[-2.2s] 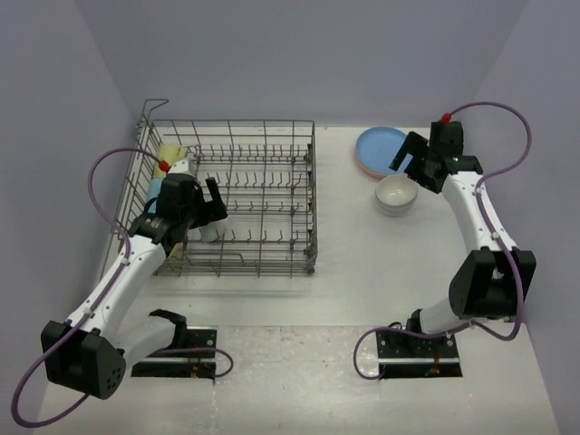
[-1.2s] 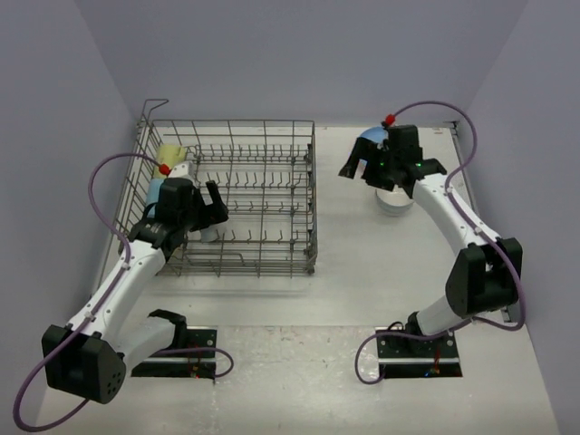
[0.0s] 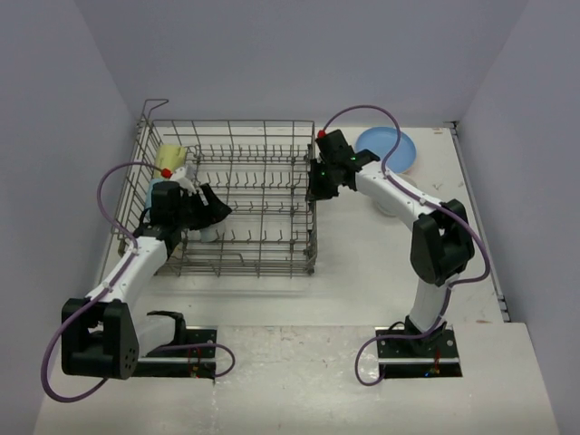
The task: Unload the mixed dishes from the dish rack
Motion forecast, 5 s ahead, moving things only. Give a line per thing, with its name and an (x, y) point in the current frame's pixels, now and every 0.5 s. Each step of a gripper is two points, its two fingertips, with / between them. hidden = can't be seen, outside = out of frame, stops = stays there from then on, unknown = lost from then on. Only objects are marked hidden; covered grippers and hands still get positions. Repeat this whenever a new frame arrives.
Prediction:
white bowl: (211, 225) (217, 227) (221, 213) (230, 185) (279, 169) (308, 173) (316, 172) (360, 171) (391, 176) (396, 182) (397, 185)
light green mug: (169, 160) (168, 168) (168, 172) (168, 172) (168, 172) (168, 172) (168, 172) (168, 172) hidden hidden hidden
light blue mug: (160, 197) hidden (164, 208) (164, 208) (164, 208) (164, 208) (164, 208) hidden hidden hidden hidden
yellow mug: (160, 247) (164, 255) (167, 259) stops
robot's left gripper: (212, 215)/(230, 210) (226, 215)/(228, 214) (230, 209)/(231, 208) (231, 188)/(232, 189) (282, 179)/(283, 180) (314, 203)/(314, 205) (322, 200)/(321, 203) (271, 141)/(297, 171) (195, 161)/(228, 160) (198, 168)/(231, 165) (198, 170)/(231, 167)
robot's right gripper: (307, 199)/(309, 199) (311, 195)/(313, 195) (313, 193)/(314, 194) (312, 192)/(315, 192) (313, 134)/(345, 139) (316, 160)/(348, 158) (330, 178)/(333, 178) (392, 177)/(395, 178) (407, 180)/(409, 181) (407, 189)/(410, 191) (402, 180)/(419, 188)

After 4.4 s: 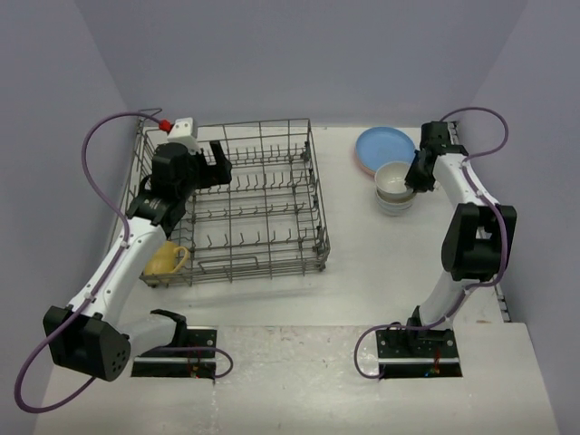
robot's left gripper: (198, 167)/(230, 164) (198, 170)/(230, 166) (199, 170)/(231, 167) (200, 171)/(232, 168) (202, 171)/(233, 168) (195, 175)/(227, 169) (185, 172)/(218, 164) (183, 175)/(216, 166) (181, 176)/(213, 167) (176, 173)/(208, 164) (169, 160)/(202, 158)
robot's right gripper: (410, 189)/(413, 190) (401, 185)/(414, 191) (407, 177)/(424, 186) (415, 186)/(417, 187) (412, 192)/(418, 195) (367, 165)/(384, 169) (300, 184)/(311, 184) (306, 175)/(318, 175) (316, 183)/(322, 183) (313, 201)/(313, 201) (299, 204)/(318, 210)

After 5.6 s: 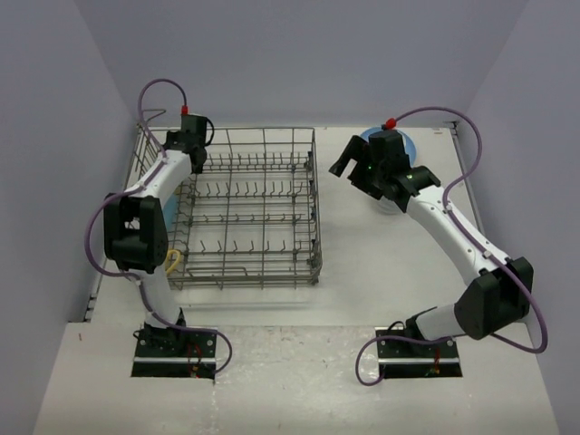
light green mug: hidden hidden hidden (245, 166) (275, 183) (300, 194) (353, 210) (371, 226) (365, 223) stops
robot's left gripper: (168, 165)/(187, 168) (171, 165)/(175, 166) (169, 142)/(173, 143) (252, 169)/(254, 172) (271, 176)/(272, 180) (260, 156)/(276, 192) (215, 151)/(248, 158) (183, 182)/(218, 177) (156, 180)/(191, 172) (150, 193)/(184, 186) (149, 200)/(173, 196)
robot's right gripper: (331, 170)/(358, 185) (341, 177)/(368, 193) (333, 175)/(361, 186) (309, 154)/(334, 160) (293, 182)/(314, 188) (299, 194)/(300, 194) (377, 205)/(379, 206) (385, 233)/(387, 234) (371, 224)/(391, 232) (351, 191)/(381, 200) (319, 184)/(349, 189)

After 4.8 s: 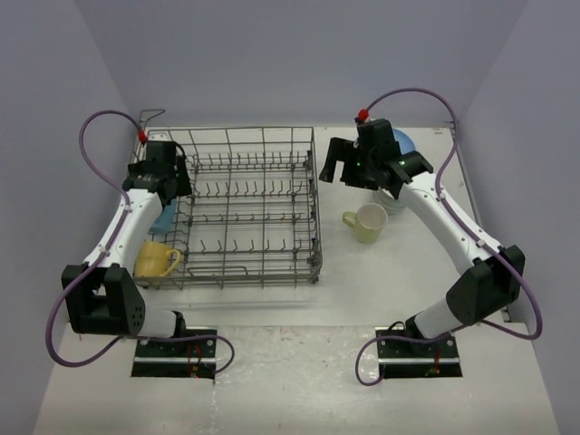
light blue mug: (163, 214) (163, 214) (164, 212) (201, 190) (240, 168) (273, 182) (273, 180) (272, 177) (305, 175) (407, 193) (419, 226)
robot's left gripper: (148, 196)/(178, 189) (154, 203)/(165, 201) (157, 201)/(160, 201) (164, 174)/(167, 174) (228, 166)/(230, 168) (258, 179)/(259, 183) (255, 173)/(256, 176) (256, 171)/(258, 175) (239, 142)/(260, 178) (197, 158)/(230, 159) (188, 202)/(222, 197)
robot's right gripper: (321, 177)/(352, 182) (322, 184)/(353, 189) (327, 186)/(359, 191) (324, 182)/(355, 188) (297, 145)/(324, 151) (281, 162)/(303, 166) (302, 155)/(326, 159) (287, 175)/(309, 175) (306, 173)/(306, 173) (438, 202)/(438, 203) (434, 238)/(434, 239)

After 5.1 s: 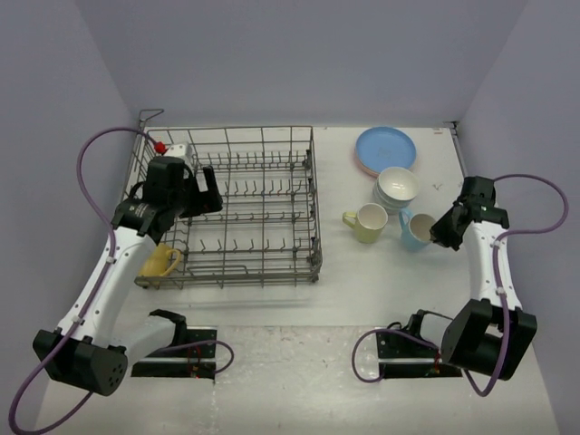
yellow mug: (157, 260) (157, 260) (157, 260) (157, 260) (157, 260) (157, 260) (157, 259) (159, 254) (167, 239) (193, 215) (223, 203)
robot's left gripper: (188, 205)/(221, 200) (173, 237)/(208, 231) (167, 256)/(202, 251) (168, 261)/(198, 256) (172, 263)/(190, 261) (169, 263)/(182, 263) (172, 258)/(179, 258) (174, 253)/(175, 253) (174, 226)/(176, 225) (195, 206)/(196, 206) (228, 201)/(229, 201)
robot's right gripper: (434, 239)/(434, 239) (432, 234)/(436, 238) (426, 214)/(450, 238) (394, 180)/(419, 197) (369, 180)/(395, 193) (370, 175)/(396, 187) (374, 174)/(402, 185) (384, 173)/(413, 184) (385, 172)/(415, 183) (339, 168)/(362, 171) (261, 170)/(280, 174)

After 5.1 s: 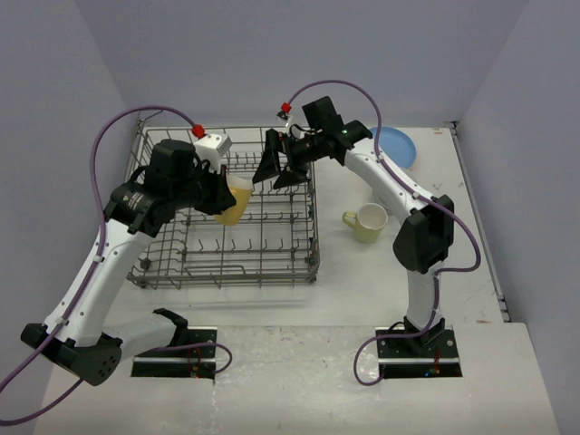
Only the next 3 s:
yellow mug: (232, 200) (241, 202) (245, 201) (285, 179) (351, 229) (374, 263) (372, 263)
robot's left gripper: (233, 200)/(234, 200) (241, 199)/(242, 200) (254, 200)/(257, 202) (241, 173)/(269, 189) (240, 171)/(271, 178) stops
robot's right gripper: (254, 182)/(273, 187) (250, 190)/(267, 198) (258, 197)/(259, 197) (298, 172)/(298, 172) (382, 221)/(383, 221) (391, 266)/(391, 267) (374, 249)/(403, 261)

